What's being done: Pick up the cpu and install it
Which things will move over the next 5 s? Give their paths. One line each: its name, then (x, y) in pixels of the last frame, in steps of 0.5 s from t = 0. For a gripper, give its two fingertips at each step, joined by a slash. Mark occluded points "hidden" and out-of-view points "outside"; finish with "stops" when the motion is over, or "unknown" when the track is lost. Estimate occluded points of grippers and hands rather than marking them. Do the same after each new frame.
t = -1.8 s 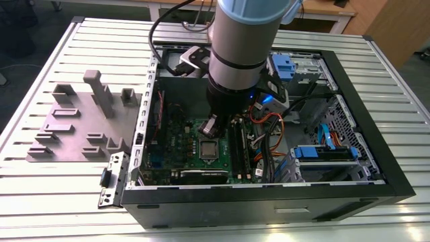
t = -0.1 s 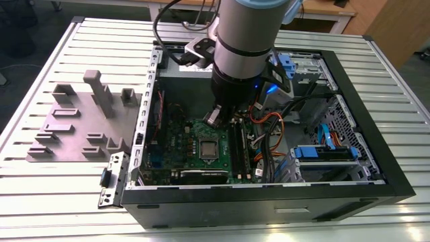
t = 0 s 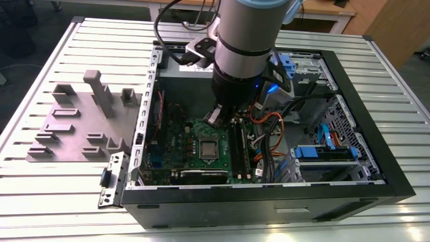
gripper: (225, 129)/(225, 129) (226, 129)/(226, 129) (226, 127)/(226, 127) (227, 124)/(227, 124) (229, 120)/(229, 120) (230, 120)/(230, 120) (231, 118)/(231, 119) stops

